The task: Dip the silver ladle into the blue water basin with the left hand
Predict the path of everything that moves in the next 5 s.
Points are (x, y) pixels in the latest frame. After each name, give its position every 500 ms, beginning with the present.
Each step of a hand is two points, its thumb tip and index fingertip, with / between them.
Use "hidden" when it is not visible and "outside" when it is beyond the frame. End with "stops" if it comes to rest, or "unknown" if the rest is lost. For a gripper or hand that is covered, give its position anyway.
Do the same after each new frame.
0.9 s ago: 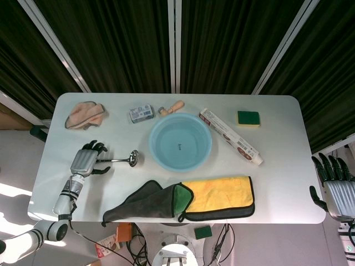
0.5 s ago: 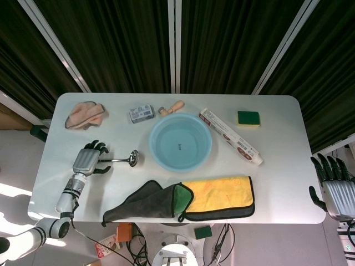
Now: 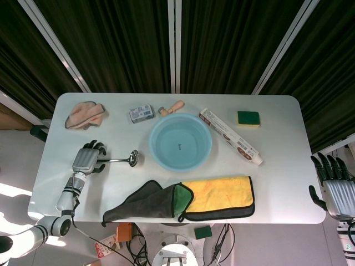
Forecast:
silver ladle: (114, 160) (114, 160) (116, 159) (118, 155) (121, 137) (151, 137) (164, 138) (167, 140) (169, 141) (170, 139) (171, 138)
left hand: (105, 165)/(105, 154) (103, 162)/(103, 155) (104, 160)/(104, 156) (105, 157)/(105, 154) (106, 140)/(106, 137) (134, 136)/(135, 132) (149, 134)/(151, 130) (153, 136)/(155, 132) stops

